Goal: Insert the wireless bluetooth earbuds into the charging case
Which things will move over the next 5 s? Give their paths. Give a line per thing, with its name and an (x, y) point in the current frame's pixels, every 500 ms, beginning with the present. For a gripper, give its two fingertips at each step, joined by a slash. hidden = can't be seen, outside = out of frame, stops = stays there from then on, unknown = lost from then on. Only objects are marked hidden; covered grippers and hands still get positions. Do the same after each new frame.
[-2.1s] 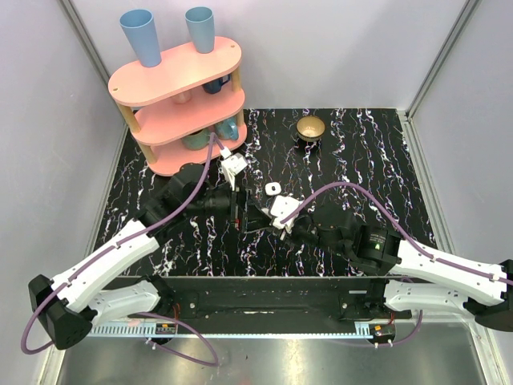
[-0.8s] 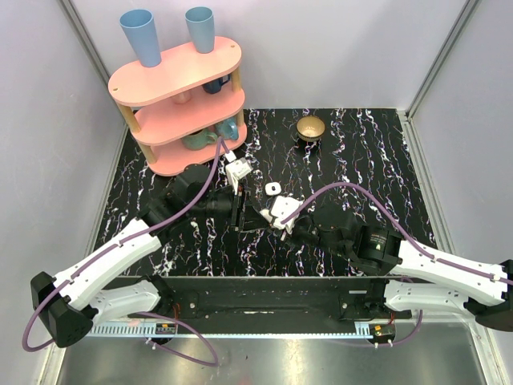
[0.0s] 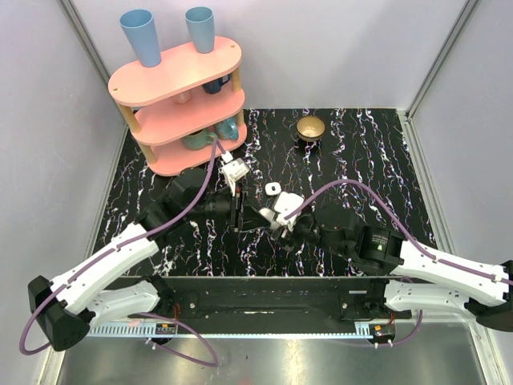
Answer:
white oval charging case: (264, 213) (239, 200) (230, 194) (230, 193) (230, 193) (229, 195) (228, 196) (229, 196) (230, 196) stops
left gripper: (269, 220)/(270, 224) (241, 202)/(244, 210) (233, 194)/(236, 203) (232, 194)/(235, 203) (232, 194)/(235, 203) (231, 196)/(234, 205) (230, 199)/(233, 208) (232, 198)/(234, 207) (233, 198)/(236, 206) (235, 198)/(238, 206) (236, 200)/(240, 208)
right gripper: (265, 207)/(261, 222) (266, 204)/(268, 213) (247, 189)/(251, 195) (236, 190)/(238, 196) (232, 194)/(233, 199) (235, 185)/(237, 190) (240, 171)/(243, 178) (239, 176)/(241, 181) (237, 181)/(238, 186) (234, 185)/(236, 189) (233, 183)/(234, 187)

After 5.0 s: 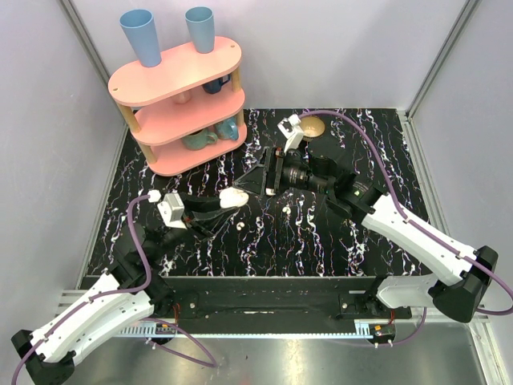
white oval charging case: (234, 197) (225, 195) (221, 197) (221, 197) (221, 197) (221, 197) (220, 196) (221, 196) (221, 197) (221, 197) (233, 203)
white earbud: (286, 210) (286, 210) (286, 210) (286, 210) (286, 210) (286, 210) (286, 210) (284, 210) (284, 209) (285, 199) (275, 193)
left gripper: (236, 200)/(240, 208) (228, 198)/(230, 206) (224, 200)/(226, 209) (224, 200)/(226, 208) (224, 200)/(226, 208) (224, 200)/(227, 208) (223, 199)/(226, 207) (223, 199)/(226, 207) (224, 200)/(227, 208) (223, 200)/(226, 208) (235, 206)/(237, 215)
right gripper: (232, 183)/(234, 187) (252, 165)/(255, 171) (301, 184)/(301, 191) (296, 192)/(298, 199) (292, 199)/(296, 205) (289, 205)/(293, 211) (287, 205)/(292, 209) (284, 206)/(288, 210) (283, 206)/(287, 208) (286, 196)/(288, 199) (276, 190)/(277, 194)

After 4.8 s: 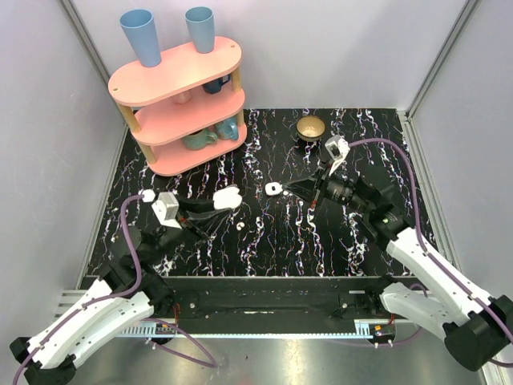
white oval charging case: (228, 198) (246, 213) (247, 217) (248, 218) (244, 214) (229, 204) (211, 198) (206, 200) (202, 202) stops
white earbud: (281, 188) (260, 202) (257, 212) hidden hidden hidden hidden hidden hidden hidden hidden
left gripper: (230, 201)/(232, 209) (246, 217)/(248, 226) (247, 220)/(249, 230) (248, 221)/(249, 231) (244, 217)/(246, 226) (230, 207)/(233, 216) (215, 201)/(217, 209) (209, 203)/(212, 211) (205, 205)/(208, 213) stops
right gripper: (283, 185)/(284, 189) (261, 199)/(262, 204) (258, 209)/(259, 214) (255, 215)/(255, 220) (255, 207)/(256, 222) (273, 186)/(266, 205) (271, 180)/(271, 190) (255, 192)/(256, 199) (242, 202)/(243, 209) (240, 214)/(244, 219) (239, 218)/(244, 222)

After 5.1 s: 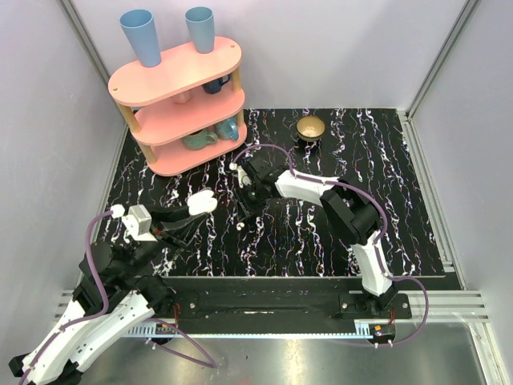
white oval charging case: (202, 202) (203, 202) (204, 201) (204, 201) (204, 202) (206, 200) (213, 197) (217, 198) (219, 200) (217, 199) (213, 199)
white earbud: (240, 226) (240, 226) (240, 226) (241, 227) (246, 228) (251, 206) (237, 201) (220, 203) (215, 201) (213, 203) (210, 206)
left gripper: (205, 205)/(208, 213) (206, 205)/(209, 213) (207, 205)/(209, 213) (207, 205)/(209, 213) (207, 205)/(210, 213) (210, 203)/(212, 211) (216, 200)/(219, 209) (220, 201)/(222, 210) (221, 203)/(223, 212) (220, 203)/(222, 212) (215, 204)/(217, 212)
right gripper: (239, 218)/(244, 222) (238, 220)/(244, 223) (238, 223)/(243, 224) (239, 224)/(243, 225) (244, 225)/(248, 227) (252, 202)/(254, 206) (239, 196)/(240, 201) (222, 198)/(221, 203) (216, 196)/(215, 200) (214, 198)/(213, 202) (214, 201)/(210, 207)

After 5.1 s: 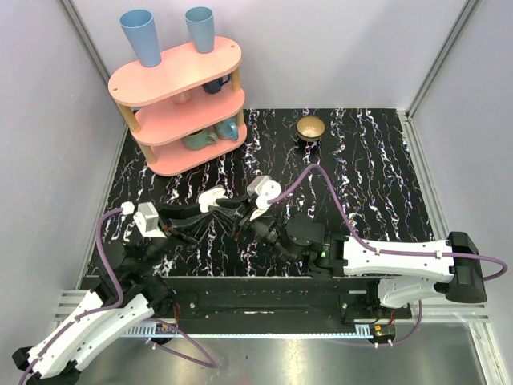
white oval charging case: (212, 199) (213, 199) (215, 200) (219, 202) (218, 203) (217, 204) (221, 205) (228, 210) (234, 216) (229, 218) (233, 203)
left gripper: (214, 204)/(216, 212) (214, 203)/(217, 211) (217, 204)/(220, 212) (221, 205)/(224, 214) (220, 206)/(223, 214) (220, 208)/(223, 216) (222, 208)/(226, 216) (229, 212)/(232, 221) (235, 218)/(238, 227) (232, 217)/(234, 225) (234, 204)/(236, 211)
right gripper: (214, 201)/(209, 208) (230, 189)/(212, 204) (258, 166)/(227, 183) (249, 169)/(224, 182) (229, 190)/(216, 199) (230, 193)/(218, 200) (234, 187)/(225, 195) (232, 180)/(230, 185) (220, 193)/(219, 199) (228, 201)/(228, 207) (275, 194)/(279, 205)

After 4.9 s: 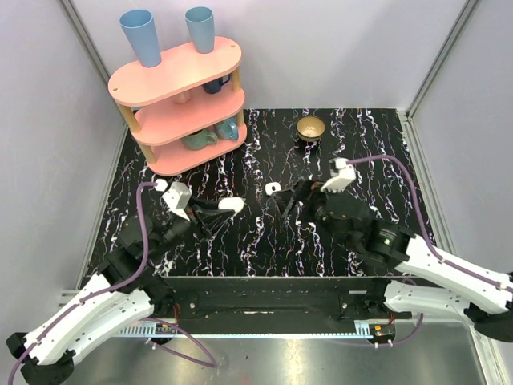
white oval charging case: (231, 205) (247, 195) (261, 186) (277, 201) (277, 205) (276, 208) (275, 208) (275, 203) (275, 198) stops
left gripper: (232, 205)/(235, 212) (249, 197)/(248, 202) (263, 187)/(261, 193) (279, 199)/(276, 205) (278, 203)/(276, 209) (278, 206)/(275, 213) (278, 207)/(274, 214) (274, 203)/(276, 210) (267, 199)/(275, 206) (257, 194)/(260, 201) (226, 192)/(230, 205)
right gripper: (273, 193)/(277, 204) (288, 197)/(294, 212) (295, 197)/(302, 209) (300, 200)/(305, 210) (298, 201)/(303, 212) (296, 202)/(302, 213) (295, 203)/(301, 214) (294, 205)/(301, 215) (294, 205)/(301, 215) (304, 198)/(310, 208) (332, 179)/(337, 188)

